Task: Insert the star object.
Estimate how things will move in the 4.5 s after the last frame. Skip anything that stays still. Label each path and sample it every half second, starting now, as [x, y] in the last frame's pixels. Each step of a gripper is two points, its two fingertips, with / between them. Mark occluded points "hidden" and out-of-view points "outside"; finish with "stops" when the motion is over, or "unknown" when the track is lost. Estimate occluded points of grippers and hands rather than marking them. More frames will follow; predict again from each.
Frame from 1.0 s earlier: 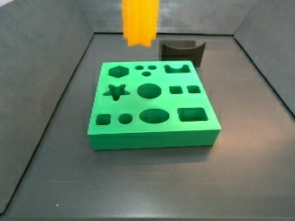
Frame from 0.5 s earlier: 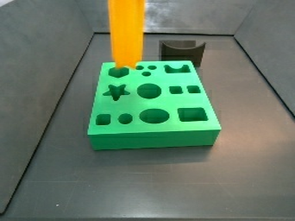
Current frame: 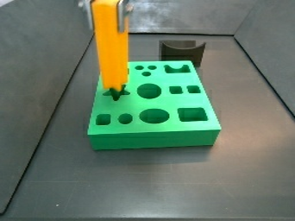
orange star-shaped peg: [112, 45] [106, 54] [106, 55] [107, 55] [108, 55] [109, 55] [114, 55] [113, 54] [112, 54] [111, 61]
gripper: [120, 29]/[96, 27] [112, 42]/[90, 39] [110, 45]/[89, 40] [111, 45]/[91, 40] [111, 45]/[92, 39] [111, 46]/[94, 39] [116, 45]/[99, 39] [115, 45]/[99, 38] [113, 45]/[97, 38] [113, 54]/[98, 48]

